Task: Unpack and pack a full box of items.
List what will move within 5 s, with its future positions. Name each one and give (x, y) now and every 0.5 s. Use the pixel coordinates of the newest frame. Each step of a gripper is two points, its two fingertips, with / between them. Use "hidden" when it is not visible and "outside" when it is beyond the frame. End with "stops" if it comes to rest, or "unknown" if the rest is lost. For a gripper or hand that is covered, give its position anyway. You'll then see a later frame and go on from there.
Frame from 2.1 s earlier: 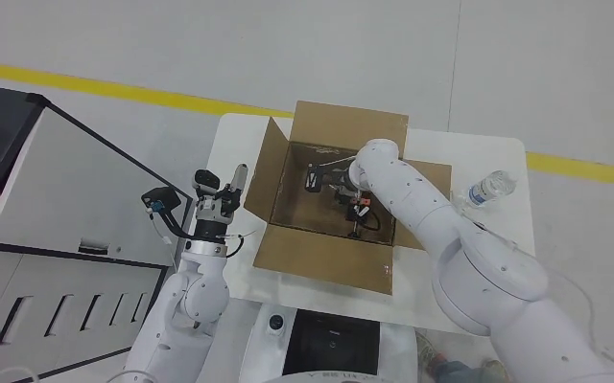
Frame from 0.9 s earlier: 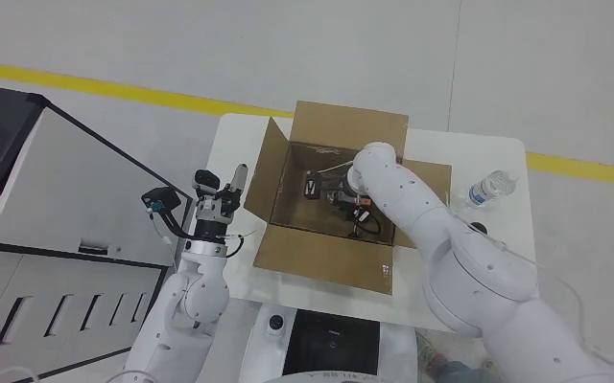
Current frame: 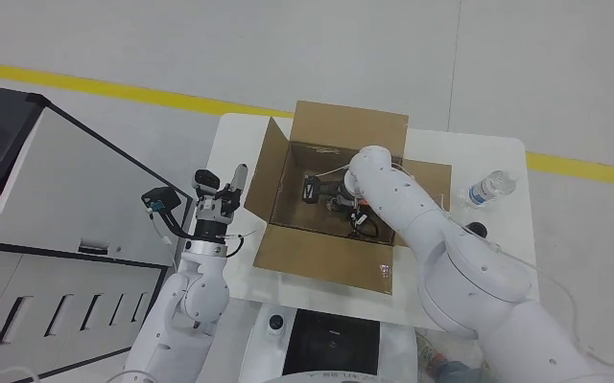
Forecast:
round metal wheel: (333, 204) (332, 201) (332, 204) (331, 205) (331, 204) (328, 198) (326, 192) (327, 189) (328, 190) (330, 200) (332, 210)
robot's right gripper: (333, 208)/(334, 200) (332, 205)/(333, 196) (330, 215)/(332, 193) (329, 215)/(331, 195) (328, 209)/(329, 202) (324, 202)/(325, 194) (319, 191)/(319, 183) (319, 184)/(319, 176) (318, 189)/(318, 189) (334, 188)/(334, 188) (333, 192)/(334, 185)

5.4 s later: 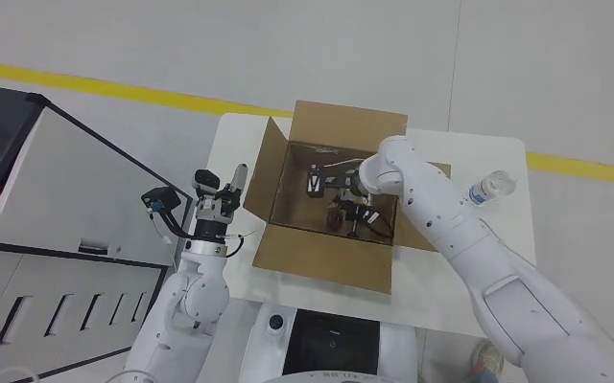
round metal wheel: (334, 218) hidden hidden hidden hidden (325, 204) (323, 206) (321, 199) (328, 193) (342, 186) (362, 178)
robot's right gripper: (329, 210)/(331, 186) (325, 225)/(330, 204) (325, 226)/(332, 208) (326, 217)/(328, 211) (321, 215)/(324, 210) (321, 206)/(322, 204) (323, 205)/(323, 204) (311, 197)/(311, 196) (339, 189)/(339, 188) (342, 189)/(343, 189) (357, 167)/(357, 166)

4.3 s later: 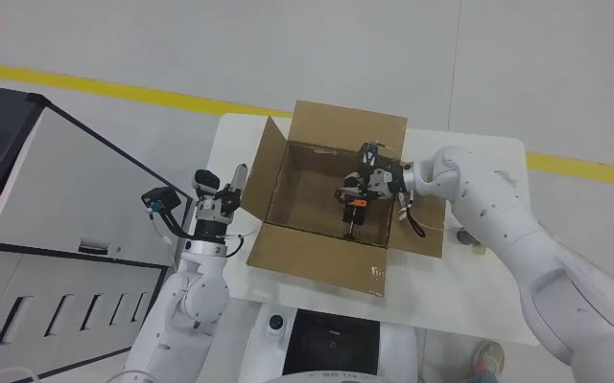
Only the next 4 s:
round metal wheel: (343, 195) (341, 172) (395, 186) (461, 251) hidden hidden hidden (420, 92) hidden
robot's right gripper: (343, 190)/(344, 190) (339, 166)/(340, 165) (400, 175)/(400, 174) (407, 177)/(407, 177) (407, 177)/(407, 177) (407, 177)/(407, 177) (407, 177)/(407, 177) (407, 178)/(407, 176) (406, 188)/(409, 167)

